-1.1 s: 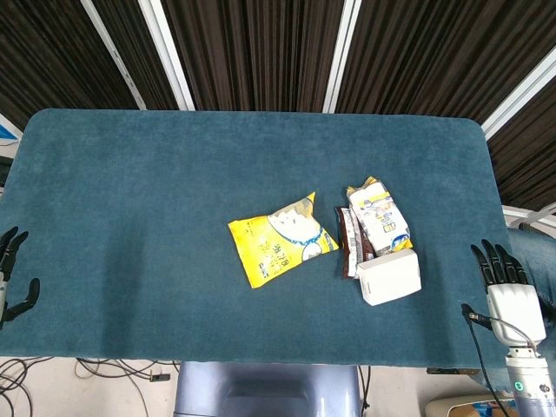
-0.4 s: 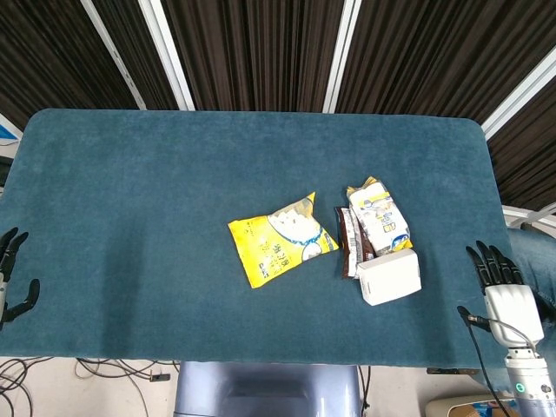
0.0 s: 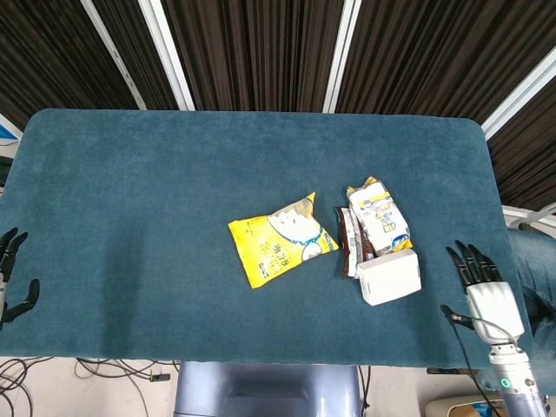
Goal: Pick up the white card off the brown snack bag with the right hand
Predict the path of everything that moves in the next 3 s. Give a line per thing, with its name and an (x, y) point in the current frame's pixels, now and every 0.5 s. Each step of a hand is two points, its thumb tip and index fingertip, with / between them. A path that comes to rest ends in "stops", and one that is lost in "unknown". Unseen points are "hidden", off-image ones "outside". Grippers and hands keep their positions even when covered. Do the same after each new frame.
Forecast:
white card box: (389, 276) (389, 276) (389, 276) (389, 276) (389, 277) (393, 274) (404, 267)
right robot hand: (442, 307)/(447, 248) (407, 310)/(400, 255) (391, 311)/(384, 255) (385, 306)/(377, 251) (381, 305)/(371, 254) (384, 303)/(373, 254) (396, 300)/(384, 246)

